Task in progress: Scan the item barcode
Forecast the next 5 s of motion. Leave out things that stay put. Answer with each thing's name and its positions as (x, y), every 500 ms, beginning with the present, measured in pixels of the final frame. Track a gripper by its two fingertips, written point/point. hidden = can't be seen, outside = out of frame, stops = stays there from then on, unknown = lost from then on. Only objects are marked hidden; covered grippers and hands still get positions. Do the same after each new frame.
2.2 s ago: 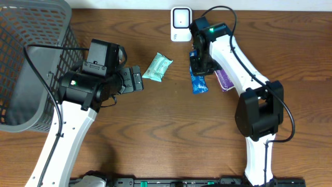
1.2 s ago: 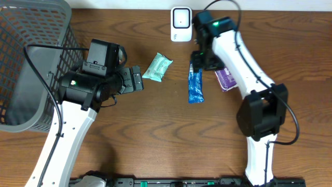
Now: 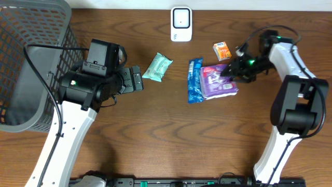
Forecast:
blue Oreo packet: (195, 81) (185, 81) stops
purple and red soft pack: (218, 81) (209, 83) (209, 83) (209, 83) (209, 83) (210, 84) (213, 85) (232, 82) (258, 81) (241, 78) (232, 79)
robot's right gripper: (220, 75)/(229, 80) (217, 70)/(231, 75) (219, 66)/(240, 71) (206, 67)/(228, 70) (219, 66)/(239, 70) (213, 70)/(229, 74) (213, 78)/(216, 79) (241, 75)/(241, 75) (271, 72)/(272, 72) (231, 74)/(240, 74) (199, 76)/(223, 78)

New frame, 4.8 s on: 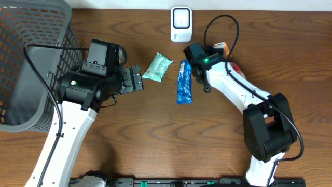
purple and red soft pack: (233, 78) (231, 82) (230, 83) (228, 83) (222, 76) (210, 45) (192, 22) (190, 9) (215, 16) (260, 43) (305, 71)
robot's right gripper: (209, 75)/(229, 76) (206, 57)/(231, 62) (238, 67)/(259, 72) (231, 83)/(243, 86) (226, 86)/(226, 86) (220, 43)/(221, 43) (194, 12)/(195, 13) (188, 18)/(189, 18) (240, 17)/(241, 18) (329, 52)/(330, 53) outside

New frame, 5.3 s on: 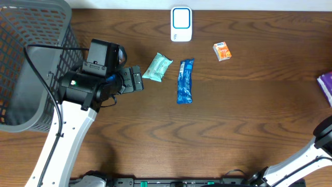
blue Oreo packet: (185, 81) (185, 81) (185, 81) (185, 81) (184, 81) (190, 79) (193, 79) (193, 79) (195, 79) (204, 77) (213, 75)
robot's right gripper: outside outside (214, 50)/(233, 57) (186, 75)/(197, 78) (188, 80)/(188, 80) (196, 77)/(196, 77) (201, 64)/(211, 64) (189, 75)/(207, 76) (191, 80)/(195, 81) (215, 78)/(215, 78) (230, 74)/(230, 74)

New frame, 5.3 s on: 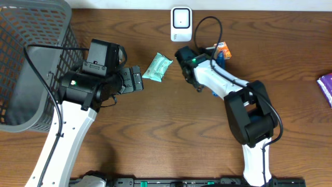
blue Oreo packet: (219, 74) (219, 75) (220, 75) (221, 75) (224, 76) (227, 75) (223, 78) (198, 75) (208, 82) (213, 84) (213, 84)
robot's right gripper: (217, 74)/(220, 74) (198, 83)/(214, 78) (210, 75)/(225, 72) (214, 72)/(222, 70) (218, 73)/(225, 71) (225, 71)/(225, 71) (218, 73)/(218, 73) (193, 68)/(193, 68) (215, 81)/(217, 83) (226, 72)/(232, 77) (211, 84)/(216, 85)

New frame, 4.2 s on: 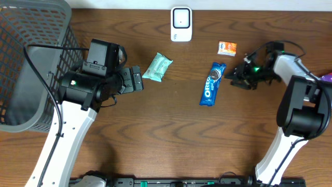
blue Oreo packet: (213, 84) (213, 84) (213, 84) (213, 85) (213, 85) (213, 84) (210, 74) (193, 31) (182, 20) (192, 26) (263, 29)
robot's right gripper: (226, 77)/(232, 82) (215, 77)/(222, 81) (216, 88)/(219, 88) (213, 89)/(236, 92) (203, 83)/(227, 86) (205, 86)/(223, 89) (210, 78)/(210, 78) (189, 28)/(189, 28) (179, 20)/(179, 20) (176, 23)/(176, 23) (251, 20)/(251, 20)

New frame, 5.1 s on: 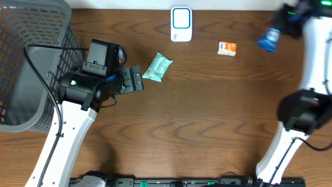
blue Oreo packet: (277, 29) (311, 53) (322, 65) stops
small orange packet: (227, 48) (227, 48) (227, 48) (227, 48) (227, 48) (227, 48) (225, 48) (220, 52) (224, 65) (224, 65) (217, 66)
robot's right gripper: (277, 26)/(277, 26) (320, 48)/(320, 48) (330, 48)/outside (305, 45)/(322, 62) (242, 38)/(260, 48) (226, 47)/(237, 57) (226, 49)/(229, 53) (223, 52)/(224, 53) (226, 63)/(239, 72) (223, 65)/(233, 75) (218, 64)/(220, 67)

